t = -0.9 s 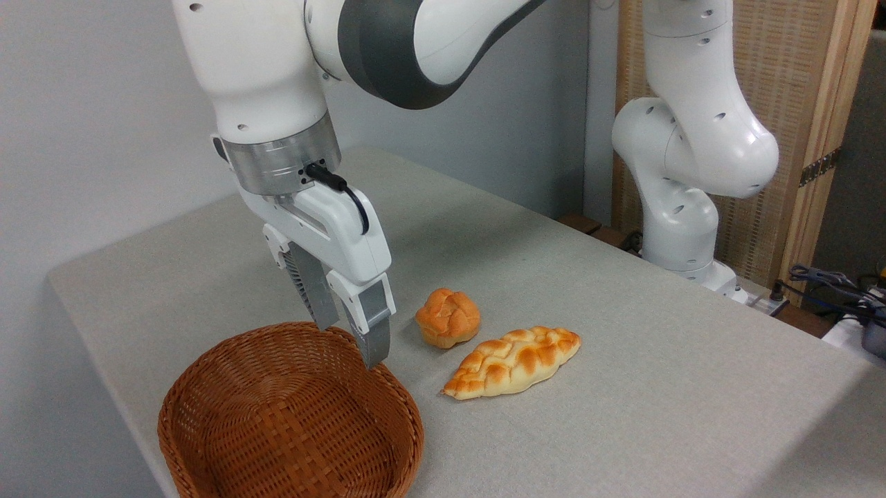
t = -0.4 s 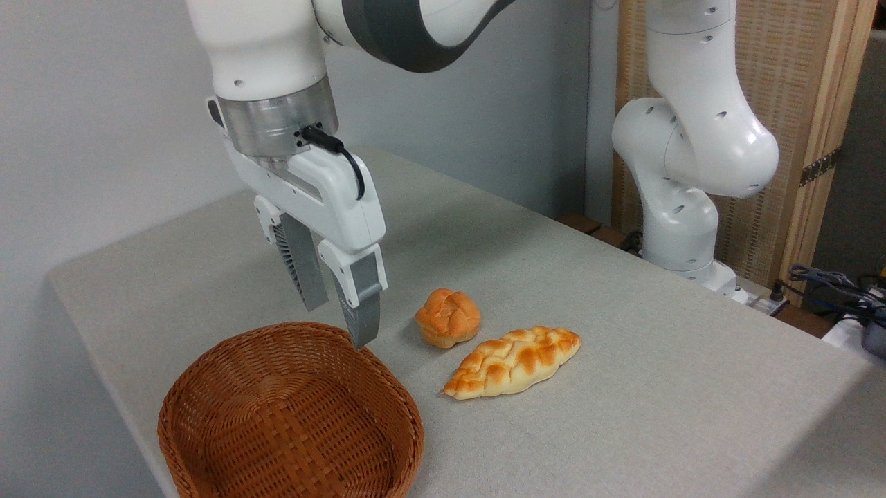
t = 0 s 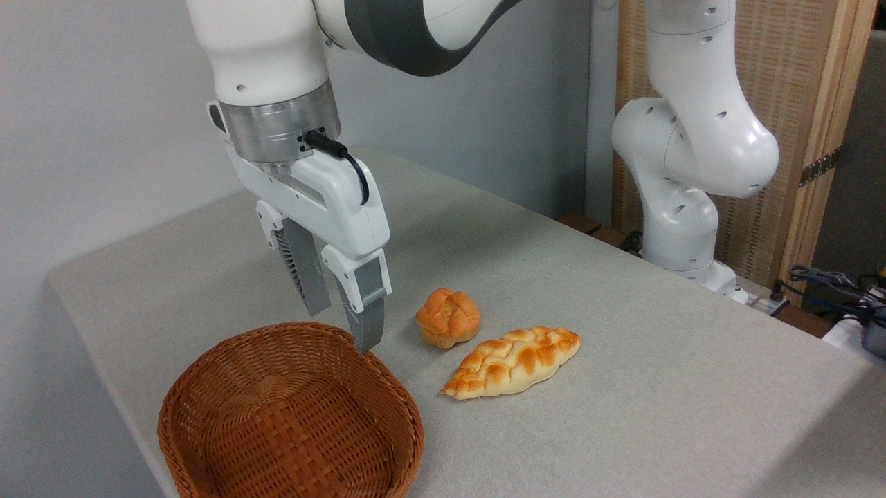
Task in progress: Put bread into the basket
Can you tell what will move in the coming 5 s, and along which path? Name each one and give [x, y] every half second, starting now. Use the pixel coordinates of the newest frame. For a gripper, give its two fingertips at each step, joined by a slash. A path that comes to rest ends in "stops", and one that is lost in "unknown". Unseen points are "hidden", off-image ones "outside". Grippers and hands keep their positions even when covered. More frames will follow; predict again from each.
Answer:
robot gripper: [318, 313]/[368, 350] [318, 318]/[365, 357] [330, 318]/[378, 357] [330, 292]/[379, 329] [321, 274]/[364, 310] [342, 276]/[383, 311] [363, 278]/[402, 313] [393, 284]/[428, 318] [417, 291]/[445, 325] [432, 300]/[452, 333] [435, 305]/[452, 338]

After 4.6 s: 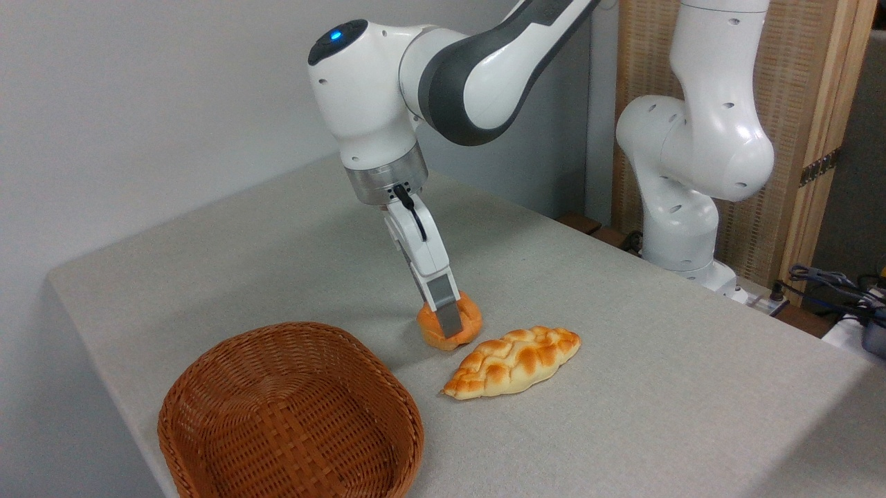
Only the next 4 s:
round orange bread roll: [450, 320] [450, 320] [450, 320] [450, 320] [448, 321] [379, 288] [310, 334] [285, 366] [277, 383]
robot gripper: [435, 302]/[453, 335] [435, 306]/[452, 339] [436, 311]/[452, 344] [436, 313]/[451, 344] [432, 313]/[446, 336] [363, 278]/[377, 302] [290, 321]/[311, 349] [287, 318]/[318, 352] [295, 310]/[334, 347]

